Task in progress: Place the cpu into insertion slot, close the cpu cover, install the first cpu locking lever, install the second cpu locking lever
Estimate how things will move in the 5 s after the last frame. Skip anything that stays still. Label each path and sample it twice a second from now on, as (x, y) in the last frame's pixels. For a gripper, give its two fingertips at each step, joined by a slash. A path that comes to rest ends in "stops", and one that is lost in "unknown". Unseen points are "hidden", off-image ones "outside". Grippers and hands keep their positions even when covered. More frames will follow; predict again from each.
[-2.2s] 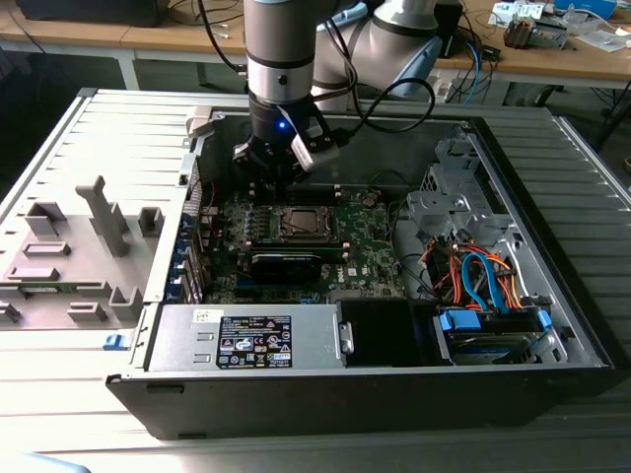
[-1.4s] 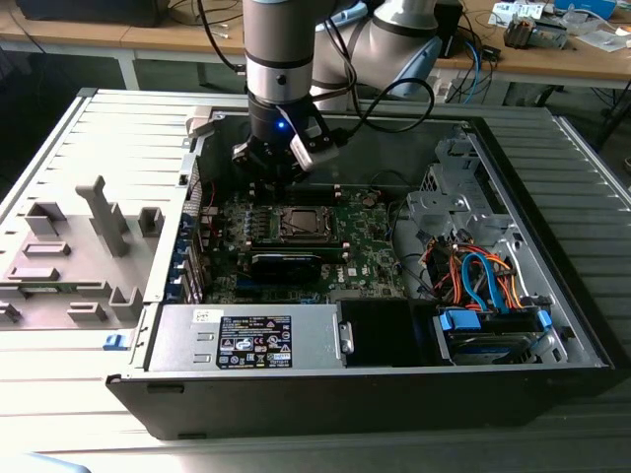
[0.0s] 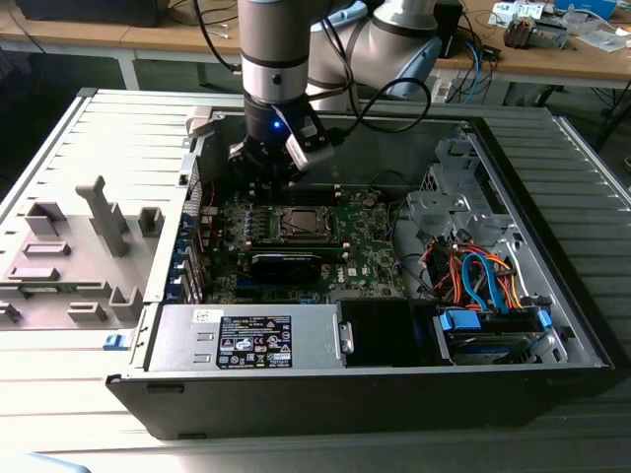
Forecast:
gripper: (277, 201)/(277, 201) (275, 201)/(274, 201) (271, 200)/(271, 200) (267, 198)/(266, 198) (264, 196)/(263, 196) (261, 194)/(261, 194) (261, 190)/(261, 190) (261, 186)/(261, 186) (263, 185)/(263, 185) (271, 185)/(270, 185) (276, 185)/(276, 185)

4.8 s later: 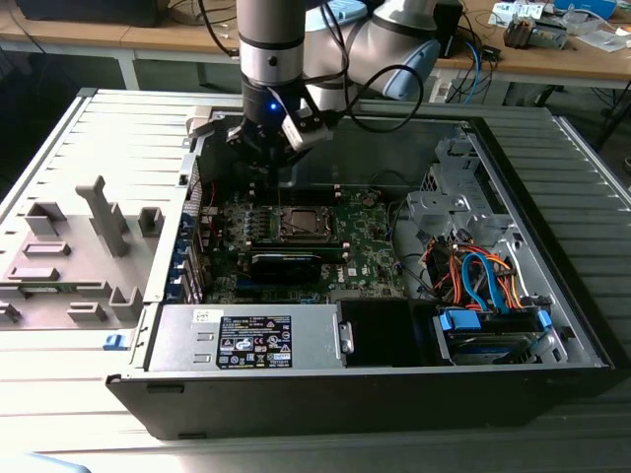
metal cpu locking lever: (279, 194) (286, 195) (292, 196) (299, 197) stops
gripper: (274, 185)/(273, 185) (278, 185)/(277, 185) (280, 185)/(280, 185) (282, 187)/(282, 187) (285, 190)/(285, 190) (286, 192)/(286, 192) (287, 194)/(287, 194) (288, 195)/(288, 195) stops

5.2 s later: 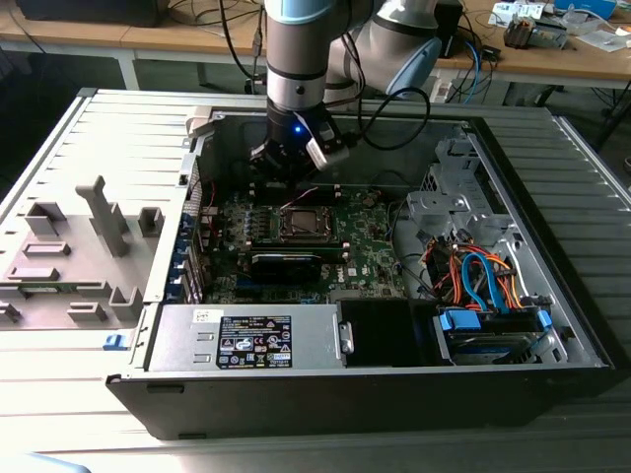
gripper: (291, 198)/(291, 198) (291, 199)/(291, 199) (293, 199)/(293, 199) (298, 200)/(298, 200) (304, 201)/(303, 201) (309, 202)/(309, 202) (313, 202)/(313, 202) (315, 203)/(315, 203) stops

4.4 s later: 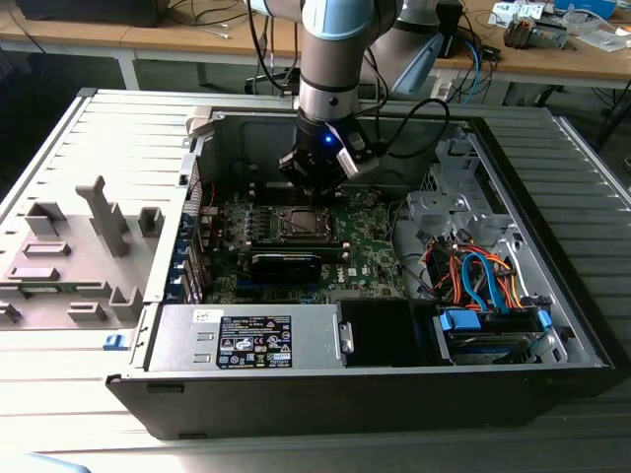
gripper: (315, 205)/(315, 205) (317, 206)/(316, 206) (319, 208)/(318, 208) (319, 214)/(319, 214) (319, 212)/(319, 212) (320, 207)/(319, 207) (320, 203)/(320, 203) (321, 198)/(320, 198) stops

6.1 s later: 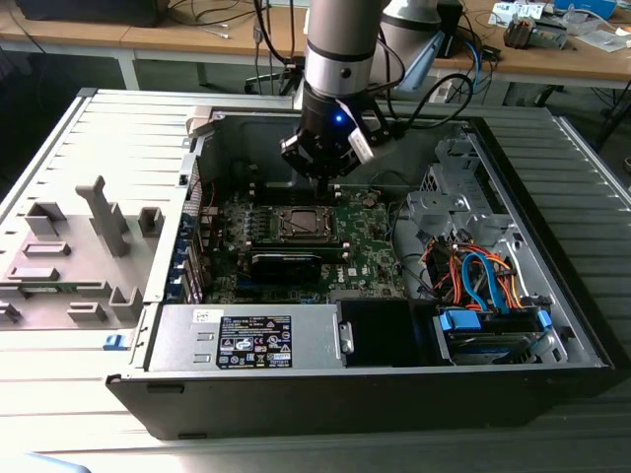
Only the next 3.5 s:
gripper: (321, 195)/(321, 195) (322, 200)/(321, 200) (322, 202)/(321, 202) (322, 205)/(322, 205) (322, 211)/(322, 211) (322, 217)/(322, 217) (321, 221)/(320, 221) (318, 220)/(318, 220)

